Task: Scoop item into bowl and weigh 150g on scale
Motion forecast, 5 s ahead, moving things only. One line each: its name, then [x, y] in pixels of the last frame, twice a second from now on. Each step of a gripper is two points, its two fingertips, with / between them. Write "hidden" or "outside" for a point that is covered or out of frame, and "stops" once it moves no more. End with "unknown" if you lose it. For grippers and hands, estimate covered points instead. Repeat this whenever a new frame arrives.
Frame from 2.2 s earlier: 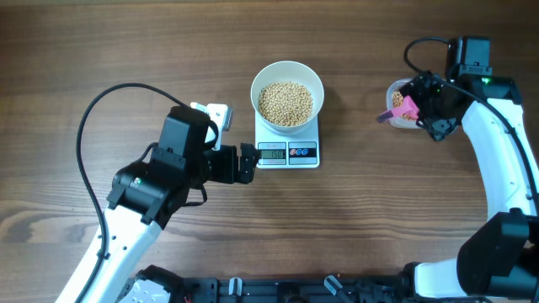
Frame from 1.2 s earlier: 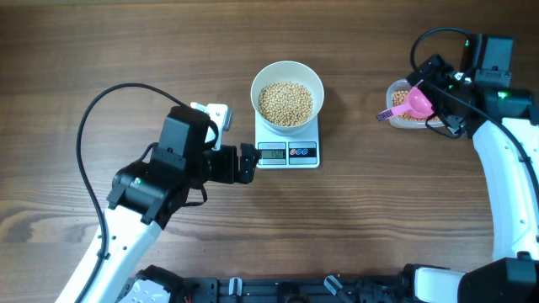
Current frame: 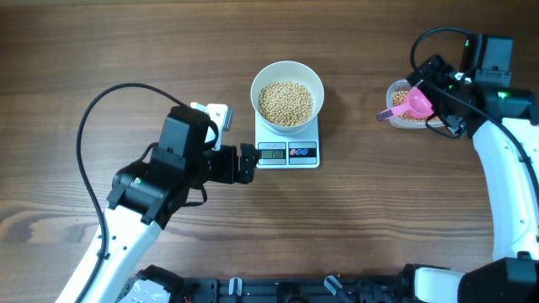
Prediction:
robot's right gripper: [416, 75]/[445, 108] [416, 75]/[445, 108] [416, 75]/[445, 108] [416, 75]/[445, 108] [416, 75]/[445, 108] [416, 75]/[445, 108] [416, 74]/[445, 107] [437, 56]/[483, 75] [421, 128]/[473, 133] [417, 151]/[473, 152] [410, 149]/[463, 149]

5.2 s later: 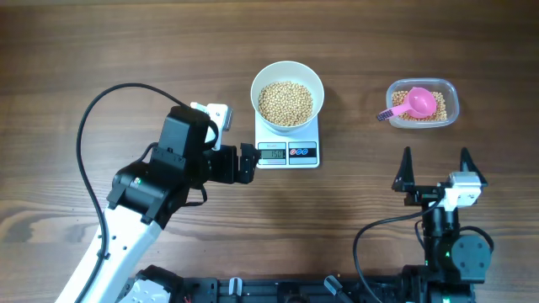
robot's left gripper: [217, 148]/[258, 155] [217, 148]/[258, 155] [217, 148]/[258, 155] [217, 148]/[258, 155] [217, 148]/[258, 155] [217, 148]/[258, 155] [216, 153]/[257, 159] [201, 174]/[244, 184] [179, 162]/[224, 180] [154, 162]/[201, 172] [145, 168]/[192, 174]
robot's right gripper: [408, 148]/[461, 148] [393, 154]/[441, 153] stops

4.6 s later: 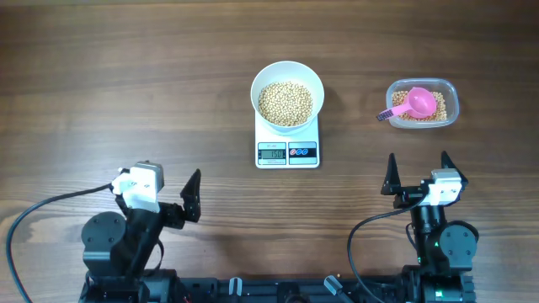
robot's left gripper: [150, 162]/[198, 171] [145, 168]/[193, 174] [145, 160]/[193, 168] [145, 154]/[192, 161] [149, 154]/[193, 159] [152, 159]/[196, 164] [140, 160]/[186, 161] [134, 162]/[180, 160] stops

